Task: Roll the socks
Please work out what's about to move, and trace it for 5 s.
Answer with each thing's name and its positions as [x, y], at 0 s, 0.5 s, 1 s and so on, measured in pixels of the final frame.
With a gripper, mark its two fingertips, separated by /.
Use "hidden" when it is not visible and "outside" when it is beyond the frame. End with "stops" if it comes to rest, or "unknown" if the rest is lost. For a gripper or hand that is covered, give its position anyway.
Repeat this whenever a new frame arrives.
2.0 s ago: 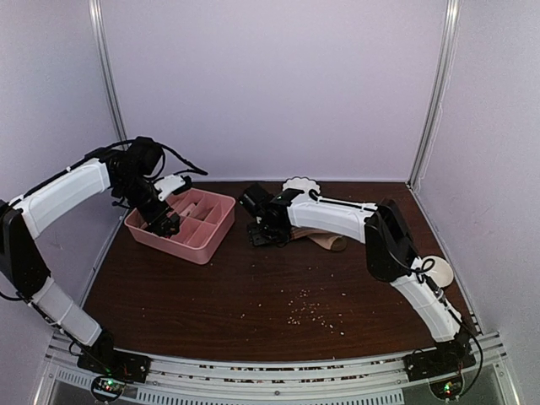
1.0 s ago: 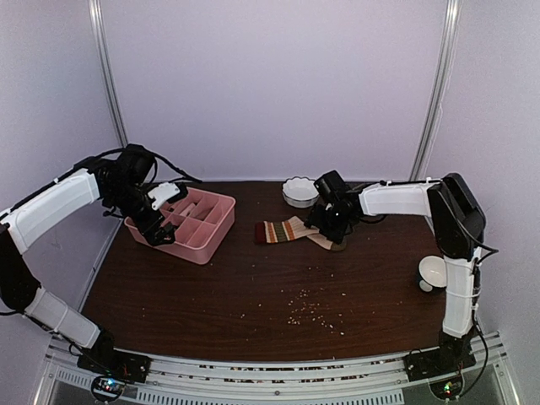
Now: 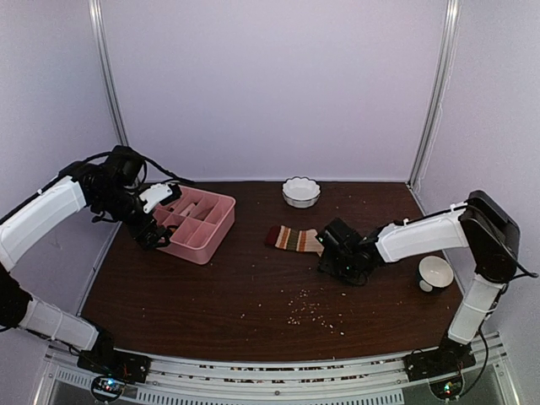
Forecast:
beige striped sock: [309, 246] [333, 269] [333, 269] [335, 269] [329, 244] [315, 193] [299, 258] [285, 298] [280, 300] [284, 285] [286, 281]
left gripper: [150, 249]/[169, 244] [149, 251]/[169, 246] [149, 251]/[168, 247] [149, 251]/[168, 248] [149, 251]/[168, 248] [149, 251]/[168, 249] [151, 254]/[171, 252] [154, 260]/[173, 260] [164, 276]/[180, 278] [174, 286]/[189, 289] [140, 266]/[158, 262]
right gripper: [342, 281]/[321, 268] [327, 268]/[319, 257] [280, 272]/[281, 261] [286, 269]/[286, 257] [293, 233]/[293, 223] [301, 168]/[301, 159] [283, 267]/[280, 257] [279, 307]/[276, 297] [290, 294]/[287, 281] [300, 276]/[297, 261] [303, 283]/[300, 263]

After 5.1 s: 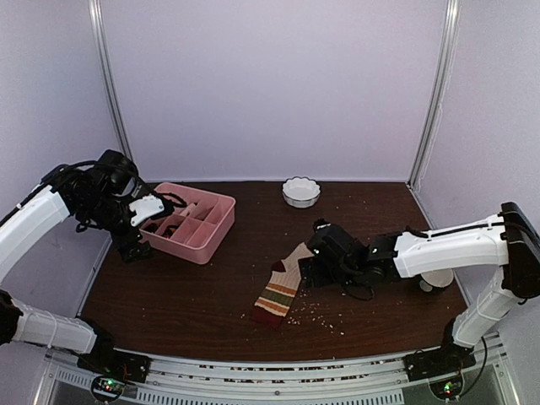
left gripper: [132, 262]/[150, 256] [149, 277]/[167, 276] [166, 284]/[183, 283] [181, 290]/[197, 292] [204, 304]/[217, 307] [233, 314]/[244, 318] [248, 320]/[260, 319] [254, 319]/[265, 317] [262, 317]/[271, 313] [257, 313]/[267, 308] [256, 311]/[263, 305]
right gripper: [304, 286]/[300, 265] [279, 347]/[275, 334] [281, 347]/[273, 332] [290, 347]/[277, 330] [291, 336]/[275, 317] [285, 323]/[276, 315] [284, 323]/[277, 315] [285, 323]/[277, 315] [287, 321]/[280, 312] [300, 304]/[294, 289] [307, 332]/[294, 315]

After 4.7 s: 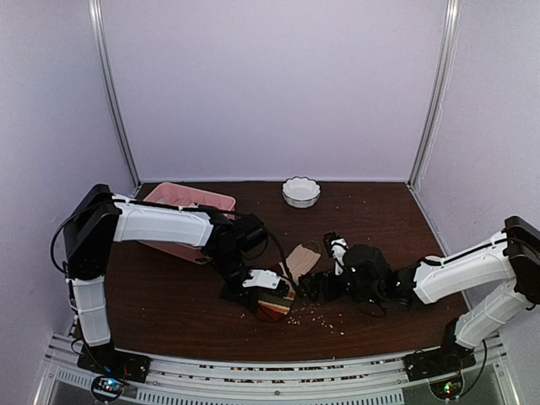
left gripper: [256, 311]/[265, 306] [256, 311]/[262, 305] [252, 315]/[259, 308] [242, 310]/[251, 307] [232, 304]/[244, 305] [224, 301]/[237, 305] [237, 326]/[248, 329] [251, 327]/[262, 325] [260, 326]/[271, 321] [261, 327]/[272, 322] [260, 331]/[272, 325]
right gripper: [304, 298]/[299, 282] [310, 355]/[290, 337] [286, 349]/[272, 324] [295, 350]/[275, 326] [303, 351]/[278, 327] [306, 345]/[279, 325] [288, 326]/[281, 314] stops

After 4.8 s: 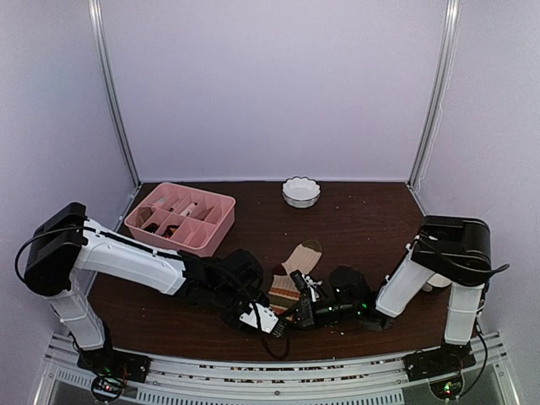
right gripper: [286, 326]/[279, 316] [286, 326]/[278, 317] [286, 327]/[278, 319] [292, 326]/[283, 317] [313, 322]/[299, 306] [343, 317]/[325, 292] [311, 349]/[293, 328] [306, 349]/[285, 329] [309, 352]/[284, 331] [308, 351]/[283, 327] [306, 349]/[282, 323]

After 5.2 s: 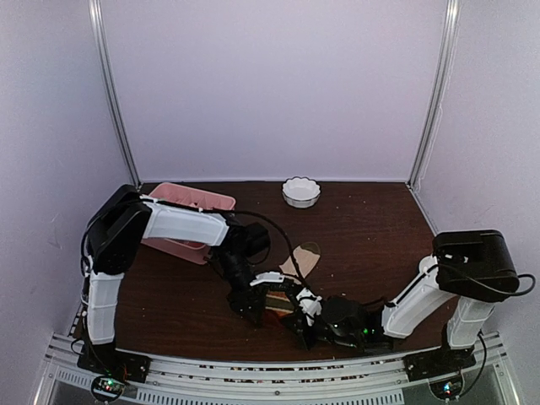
left gripper: [255, 325]/[262, 320] [253, 315]/[261, 313] [254, 316]/[262, 313] [257, 317]/[266, 313] [259, 314]/[267, 310] [251, 309]/[260, 308] [215, 251]/[231, 246] [212, 303]/[226, 303] [237, 330]/[251, 328] [249, 329]/[262, 324] [253, 327]/[265, 321]
right gripper: [305, 348]/[282, 321] [303, 338]/[279, 320] [296, 334]/[275, 319] [291, 332]/[272, 318] [292, 330]/[273, 317] [290, 328]/[271, 317] [287, 327]/[270, 316] stops

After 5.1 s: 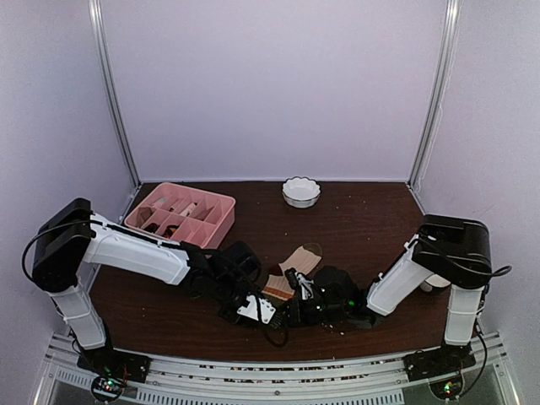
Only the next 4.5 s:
left gripper: [254, 327]/[266, 321] [259, 322]/[269, 318] [258, 318]/[267, 313] [257, 323]/[264, 318] [258, 325]/[265, 320] [258, 326]/[266, 321] [256, 324]/[264, 320] [248, 320]/[256, 316] [250, 331]/[263, 323] [256, 326]/[268, 320]
right gripper: [286, 326]/[273, 316] [287, 326]/[275, 316] [303, 325]/[290, 312] [332, 333]/[320, 312] [302, 352]/[287, 330] [285, 359]/[267, 336] [289, 356]/[268, 334] [297, 351]/[268, 330] [296, 341]/[273, 326] [293, 334]/[277, 322]

